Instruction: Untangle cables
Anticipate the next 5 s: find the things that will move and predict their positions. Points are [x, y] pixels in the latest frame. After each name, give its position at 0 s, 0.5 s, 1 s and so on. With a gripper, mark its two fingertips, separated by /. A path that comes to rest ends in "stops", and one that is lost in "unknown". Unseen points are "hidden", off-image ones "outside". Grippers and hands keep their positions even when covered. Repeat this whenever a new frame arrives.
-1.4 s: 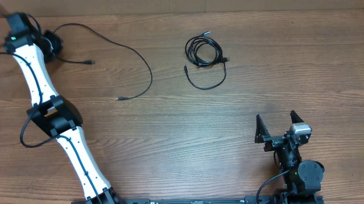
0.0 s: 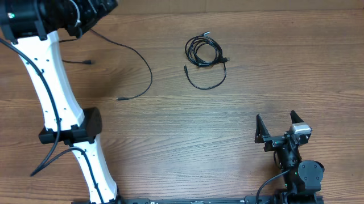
robot's left gripper: [98, 20]/[117, 3] [107, 50]/[135, 36] [88, 83]/[119, 69] [112, 109]/[143, 100] [133, 104]/[161, 99] [131, 99]/[154, 101] [120, 100]/[145, 106] [135, 80]/[155, 86] [140, 90]/[153, 96] [137, 92]/[150, 97] [137, 93]/[150, 97]

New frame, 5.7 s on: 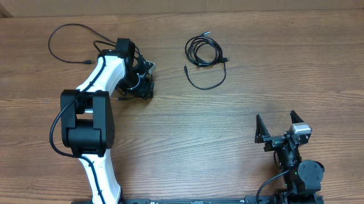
robot's left gripper: [140, 93]/[153, 97] [142, 93]/[157, 97] [141, 92]/[161, 96] [141, 91]/[162, 96] [139, 90]/[159, 95] [132, 89]/[152, 95] [136, 86]/[157, 91] [139, 86]/[156, 90] [147, 88]/[147, 88] [147, 88]/[147, 88] [143, 84]/[143, 84]

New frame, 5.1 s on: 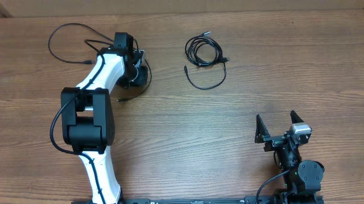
robot's left gripper: [142, 83]/[142, 83] [135, 77]/[152, 76] [130, 77]/[152, 80] [127, 84]/[149, 87] [117, 86]/[142, 92] [108, 86]/[137, 93] [115, 91]/[143, 94] [131, 103]/[153, 88] [129, 114]/[136, 95] [128, 106]/[127, 89] [128, 98]/[128, 78]

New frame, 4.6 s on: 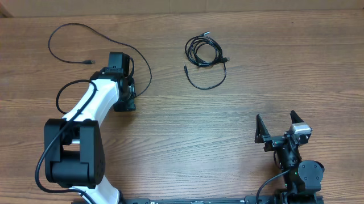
thin black cable with black plugs: [101, 56] [101, 56] [101, 55] [102, 55] [102, 55] [101, 55] [100, 55] [89, 47] [84, 43] [85, 47] [85, 48]
robot's left gripper: [129, 107]/[128, 91] [128, 100]/[128, 80] [129, 106]/[130, 97] [121, 97]/[123, 91] [127, 95]/[129, 89] [122, 96]/[122, 94] [120, 92]/[120, 92] [90, 57]/[90, 57] [55, 32]/[55, 31] [53, 56]/[63, 45] [34, 44]/[51, 23]

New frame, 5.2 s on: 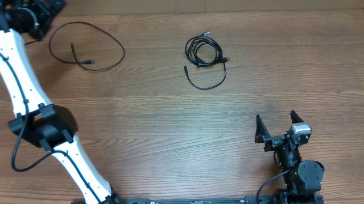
black cable with slim silver plugs: [203, 49] [203, 49] [203, 49] [203, 49] [203, 49] [203, 51] [203, 54] [205, 49] [184, 61] [205, 37] [198, 48]
black cable with wide USB-A plug: [206, 67] [206, 67] [206, 67] [206, 67] [206, 67] [206, 67] [206, 67] [207, 67] [184, 99] [200, 80] [208, 84]
robot's left gripper: [54, 24]/[67, 2] [151, 46]/[176, 35] [188, 58]/[216, 61] [197, 45]/[222, 44] [207, 52]/[223, 47] [211, 54]/[217, 52] [216, 55]/[216, 55] [216, 36]/[216, 36] [203, 14]/[203, 14] outside outside

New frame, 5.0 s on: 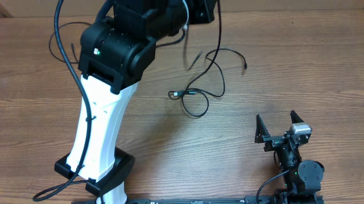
black cable with slim silver plugs: [198, 48] [225, 27] [181, 39] [136, 40] [114, 71] [122, 74] [117, 82] [126, 81] [125, 84] [135, 85] [147, 90]
robot's left gripper: outside outside outside outside [102, 30]/[103, 30] [111, 34]/[111, 34] [117, 42]/[118, 42] [121, 42]/[121, 42] [128, 43]/[128, 43] [139, 49]/[139, 49] [163, 55]/[163, 55]

